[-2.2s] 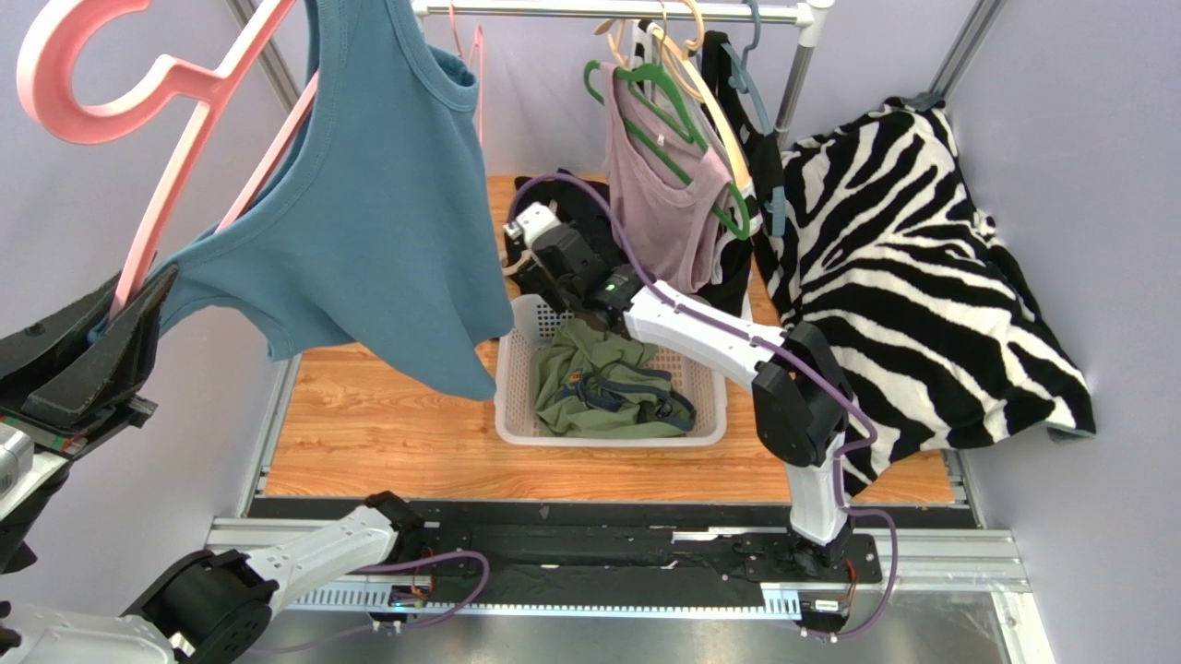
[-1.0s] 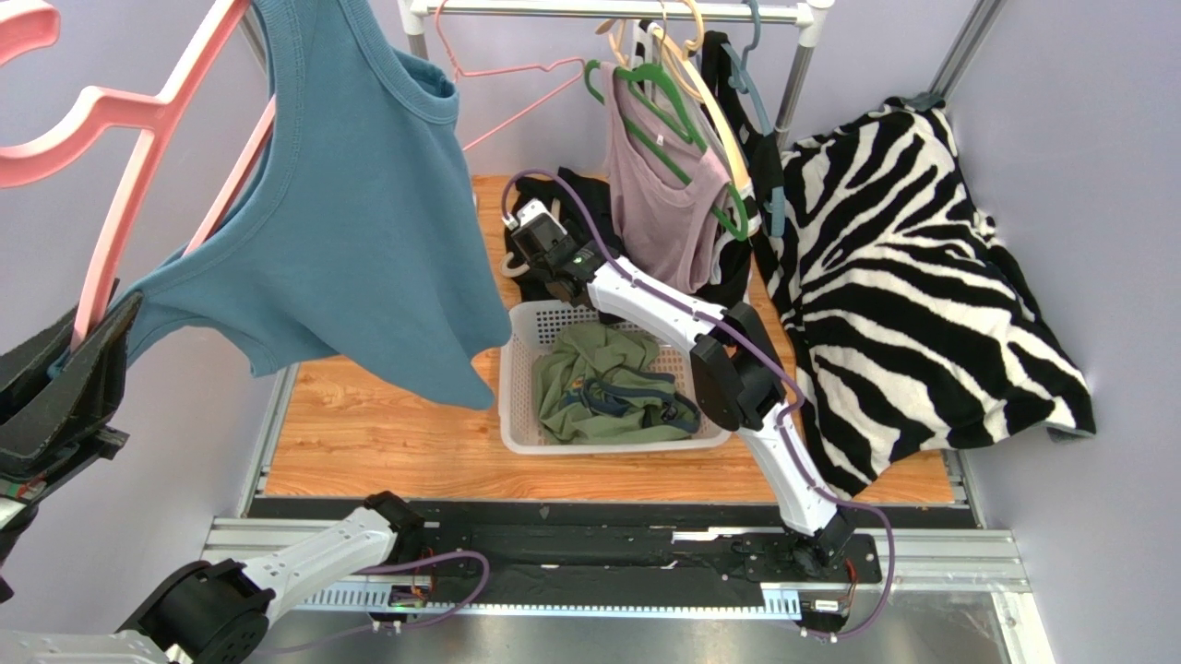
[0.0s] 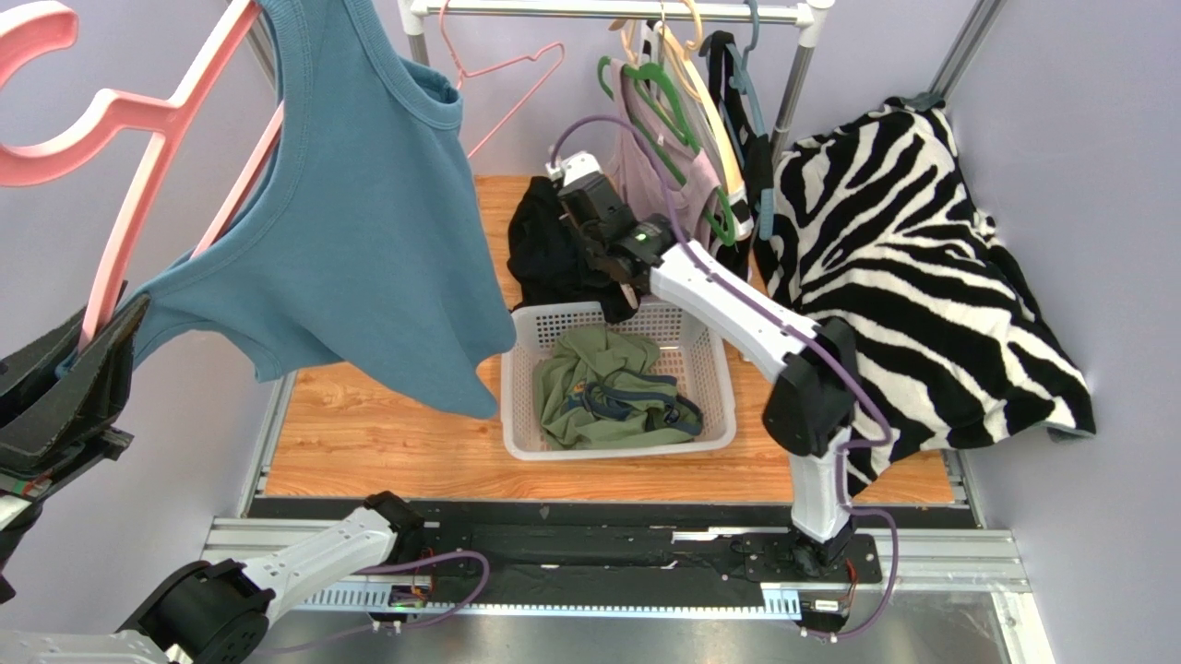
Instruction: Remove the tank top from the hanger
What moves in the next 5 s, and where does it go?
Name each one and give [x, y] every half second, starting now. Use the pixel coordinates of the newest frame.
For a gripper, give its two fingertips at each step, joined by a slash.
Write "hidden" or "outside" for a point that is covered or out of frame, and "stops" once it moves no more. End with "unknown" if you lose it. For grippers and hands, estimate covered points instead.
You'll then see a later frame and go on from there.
blue tank top: [345, 218] [344, 216] [343, 214] [343, 215] [345, 216] [357, 221] [409, 247] [510, 298] [563, 341] [571, 352] [570, 351]
thick pink plastic hanger: [162, 124] [161, 122] [158, 120] [157, 121] [163, 122] [190, 127] [294, 151] [496, 196] [599, 223] [615, 243] [611, 246]
black tank top: [568, 249] [573, 254] [583, 250] [594, 245] [600, 249] [602, 257] stops
beige wooden hanger: [594, 240] [606, 222] [615, 146] [613, 108] [602, 101] [590, 101] [569, 101] [577, 101] stops
thin pink wire hanger: [467, 101] [470, 103] [472, 106] [473, 109] [475, 112] [479, 114] stops
robot's left gripper: [134, 286]/[141, 289] [133, 286]/[140, 289] [131, 285]/[138, 289] [131, 286]/[138, 289] [135, 285]/[142, 289] [146, 288]/[153, 292] [233, 278]/[239, 282] [355, 307]/[358, 312] [478, 279]/[479, 283] [474, 302]/[475, 306] [480, 297]/[481, 301]
robot's right gripper: [604, 243]/[609, 240] [618, 248]/[622, 246] [621, 157]/[626, 156] [643, 103]/[648, 102] [610, 131]/[614, 131] [611, 152]/[655, 148] [651, 183]/[716, 169] [658, 323]/[709, 294] [720, 277]/[769, 243] [664, 262]/[711, 235] [682, 246]/[684, 245]

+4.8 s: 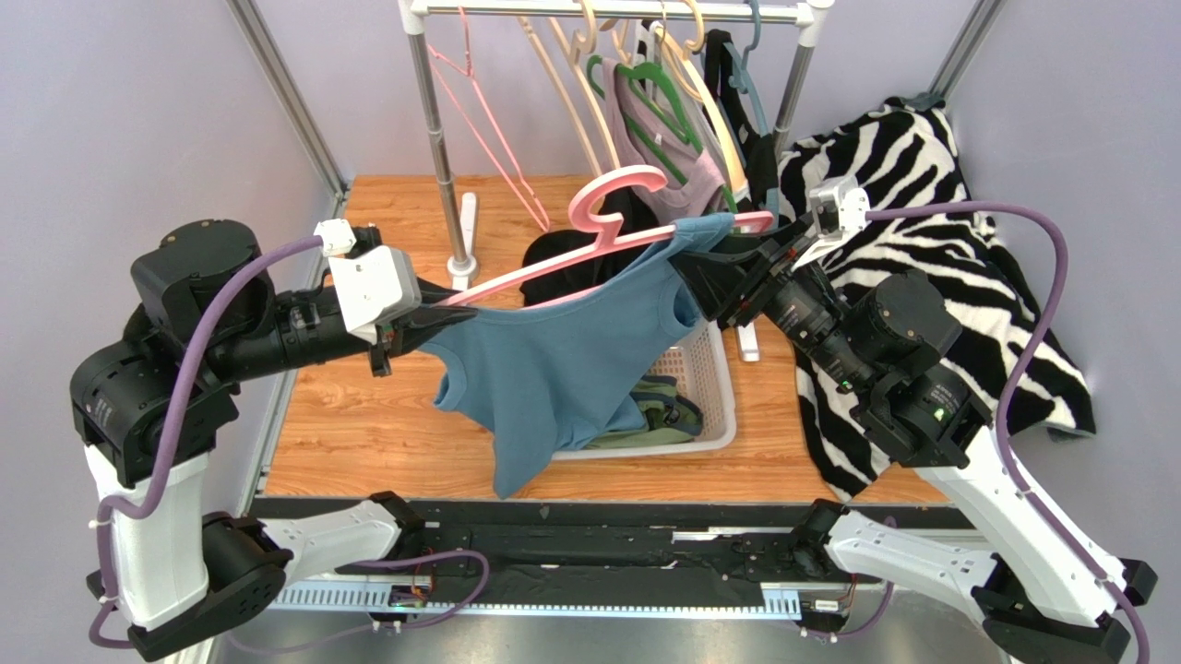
blue tank top: [568, 352] [574, 349] [599, 340] [602, 333] [596, 337] [642, 295] [601, 339] [564, 382] [564, 402] [563, 402] [558, 371]
thick pink plastic hanger: [609, 247] [617, 243] [621, 249] [620, 251] [624, 242] [684, 143] [687, 192] [683, 273] [686, 324] [690, 329] [709, 319]
robot's left gripper: [477, 304]/[478, 309] [484, 288]/[485, 292] [481, 298]/[483, 303] [470, 307]/[472, 311] [472, 296]/[473, 301] [527, 200]/[529, 205] [536, 237]/[536, 241] [545, 297]/[546, 301] [553, 327]/[553, 332] [552, 329]/[551, 333] [559, 263]/[562, 295]
robot's right gripper: [672, 252]/[695, 238] [705, 250]/[705, 250] [790, 226]/[790, 226] [816, 214]/[816, 214] [809, 233]/[809, 233] [856, 209]/[856, 209] [785, 275]/[828, 271] [796, 315]/[830, 284] [733, 320]/[754, 285] [705, 335]/[715, 310] [722, 335]/[723, 333]

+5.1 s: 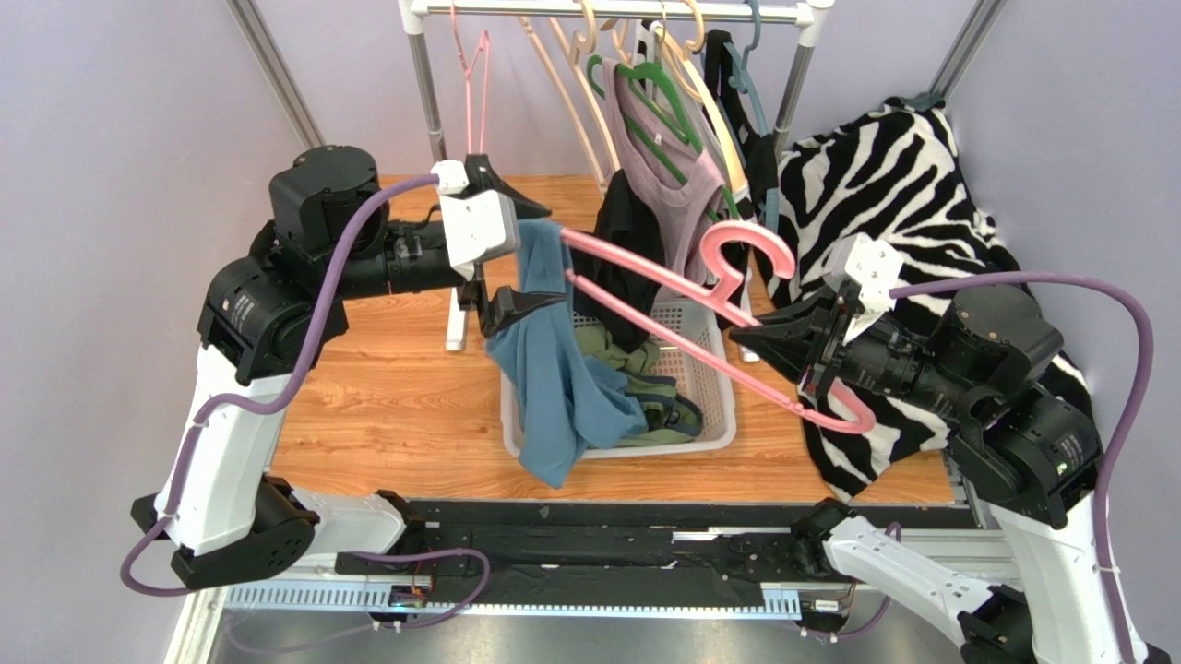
blue tank top: [557, 365] [579, 325] [570, 328] [583, 283] [558, 278] [589, 292] [606, 357] [602, 395] stops
thick pink plastic hanger: [712, 317] [734, 299] [738, 310] [767, 310] [842, 354] [865, 339] [850, 327] [796, 335] [698, 371] [679, 376] [664, 383]
robot's left gripper: [550, 219]/[565, 295] [519, 253]/[543, 327] [545, 253]/[573, 314] [561, 236]/[561, 236] [539, 200]/[539, 200] [590, 207]/[590, 207] [609, 280]/[609, 280] [557, 306]/[558, 382] [477, 337]/[477, 428] [542, 294]/[546, 376] [547, 336]/[540, 414]
robot's right gripper: [732, 326]/[732, 324] [752, 307]/[753, 306] [758, 320]/[759, 318] [790, 321]/[791, 319] [860, 390]/[861, 388] [883, 367]/[885, 366] [878, 352]/[880, 351] [817, 353]/[818, 351] [725, 385]/[725, 383] [702, 378]/[703, 376] [689, 390]/[689, 388]

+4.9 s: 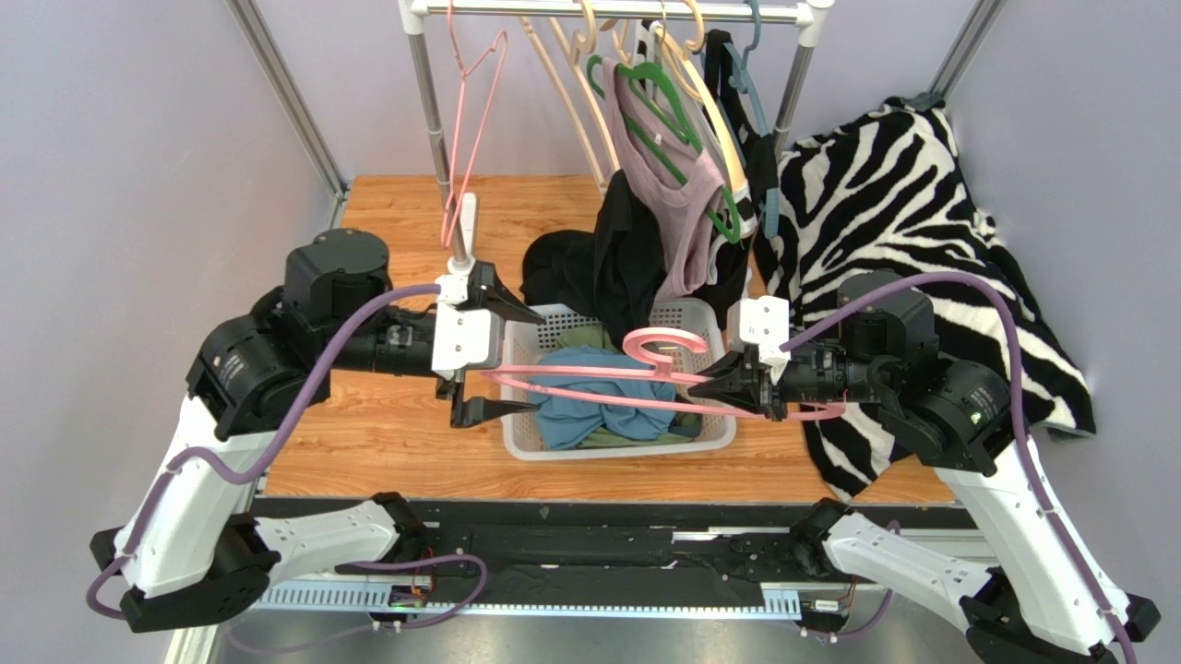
thick pink plastic hanger: [664, 382] [664, 389] [673, 381] [638, 359] [549, 235] [374, 125] [425, 122] [449, 96] [452, 92] [453, 135] [463, 172]
robot's left gripper: [544, 326]/[539, 407] [546, 359]/[537, 426] [540, 388]/[540, 390] [505, 393]/[505, 396] [446, 336]/[447, 338] [333, 287]/[335, 288] [398, 263]/[400, 263] [415, 232]/[417, 232] [426, 225]/[428, 226] [400, 254]/[401, 254] [425, 293]/[427, 294]
robot's right gripper: [690, 387]/[690, 386] [690, 394]/[691, 392] [697, 393]/[697, 391] [726, 389]/[757, 309] [775, 284]/[846, 233] [735, 251]/[803, 210] [673, 226]/[735, 194] [600, 201]/[657, 178] [590, 185]/[640, 167] [598, 191]/[606, 188] [610, 186]/[614, 185]

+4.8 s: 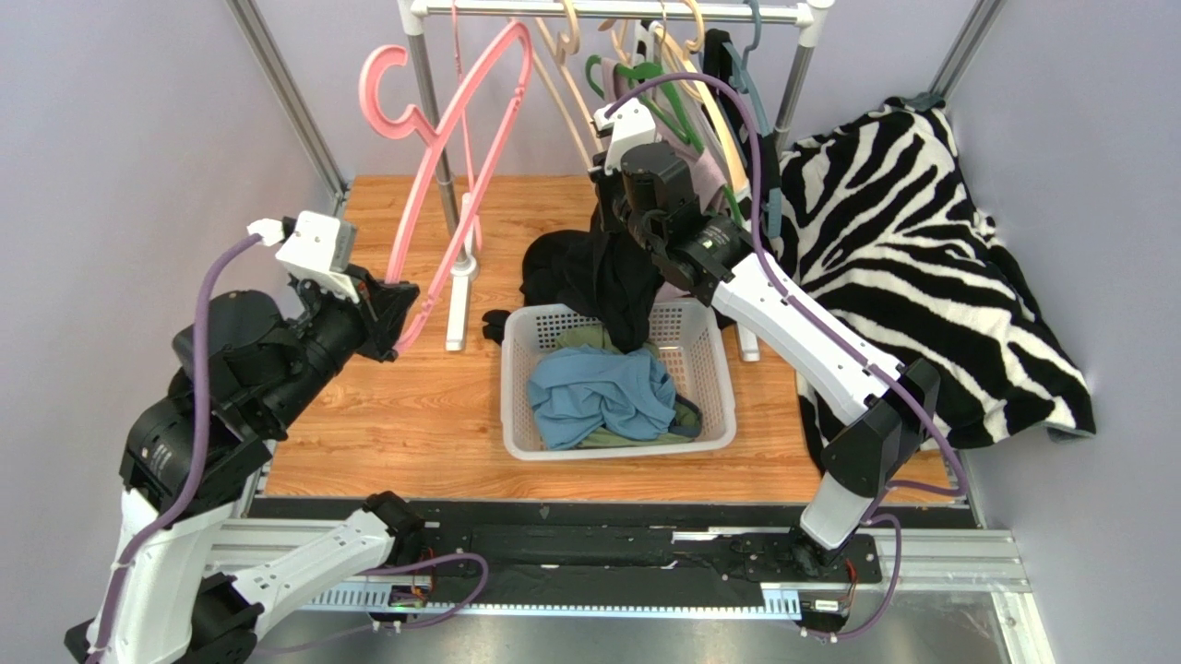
thick pink plastic hanger: [454, 162] [474, 184] [463, 184] [493, 207] [496, 178] [500, 116] [502, 103] [505, 108] stops
black tank top: [602, 266] [605, 271] [605, 275] [605, 275] [605, 275] [605, 276] [605, 278] [605, 280] [607, 280] [611, 282] [639, 291]
beige wooden hanger: [578, 101] [627, 101] [642, 101] [642, 101] [641, 101] [639, 104] [633, 108] [631, 113] [635, 114] [630, 130] [653, 138]
robot's left gripper: [414, 284]/[416, 284] [437, 288]/[439, 289] [424, 293]/[425, 293] [457, 318]/[459, 318] [461, 254]/[463, 255] [471, 191]/[473, 192] [479, 167]/[481, 167] [478, 175]/[480, 176] [477, 181]/[479, 181] [426, 187]/[489, 206] [387, 211]/[451, 256]
robot's right gripper: [602, 188]/[605, 187] [647, 176]/[651, 175] [665, 179]/[669, 178] [664, 181]/[668, 180] [663, 183]/[666, 183] [665, 195]/[668, 194] [663, 210]/[666, 209] [664, 224]/[667, 223] [664, 219]/[667, 218] [675, 194]/[679, 193] [714, 297]/[717, 296]

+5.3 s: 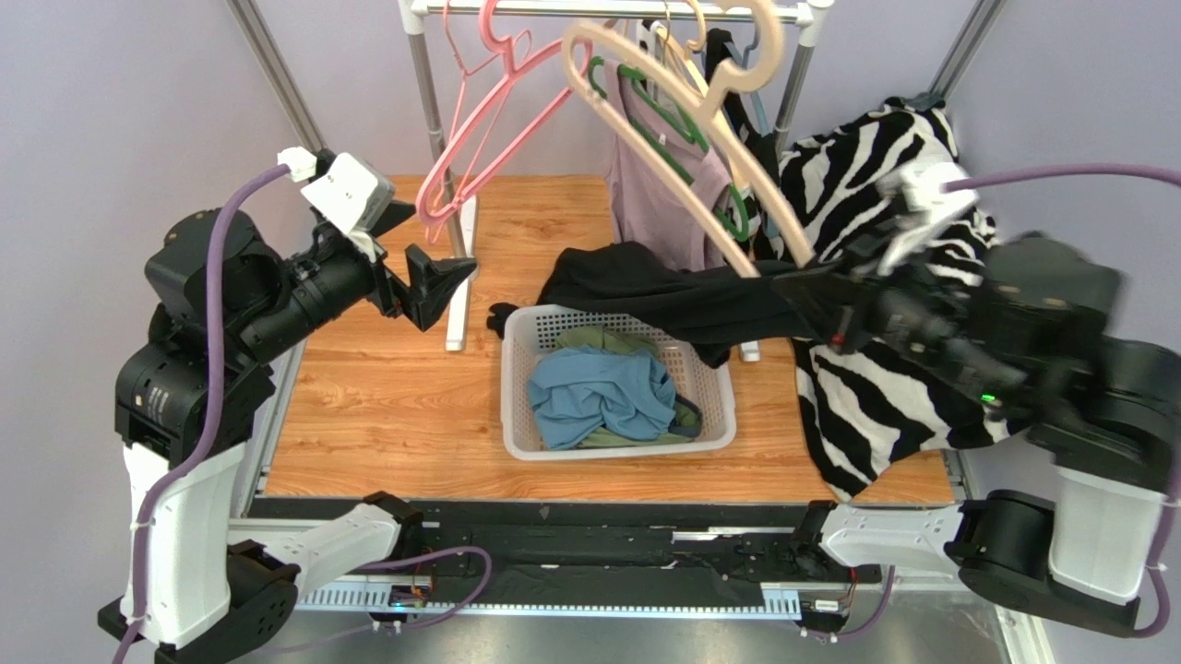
black tank top: [675, 301] [723, 281] [781, 259] [766, 299] [762, 308] [756, 318] [712, 346] [681, 379] [671, 392] [653, 387] [639, 364]
beige wooden hanger: [697, 129] [741, 47] [887, 10] [869, 9] [866, 13] [897, 22] [835, 32] [759, 55] [704, 90] [660, 101] [670, 93]
white plastic laundry basket: [618, 380] [620, 389] [622, 404] [622, 404] [622, 404] [622, 404] [622, 404] [622, 404] [622, 404] [618, 398] [605, 379]
robot's left gripper: [416, 210]/[474, 259] [429, 228]/[481, 279] [500, 277]/[531, 328] [598, 338]/[601, 385] [647, 309]/[647, 360] [664, 310]/[664, 310] [627, 263]/[627, 263] [594, 361]/[596, 370] [581, 372]/[585, 387] [578, 359]/[584, 375] [546, 315]/[555, 326]
robot's right gripper: [780, 278]/[783, 276] [789, 194]/[792, 190] [879, 76]/[882, 70] [848, 96]/[850, 90] [857, 112]/[858, 106] [900, 137]/[901, 131] [838, 162]/[841, 158] [776, 200]/[779, 197] [747, 228]/[751, 226] [721, 248]/[725, 246] [710, 237]/[713, 235]

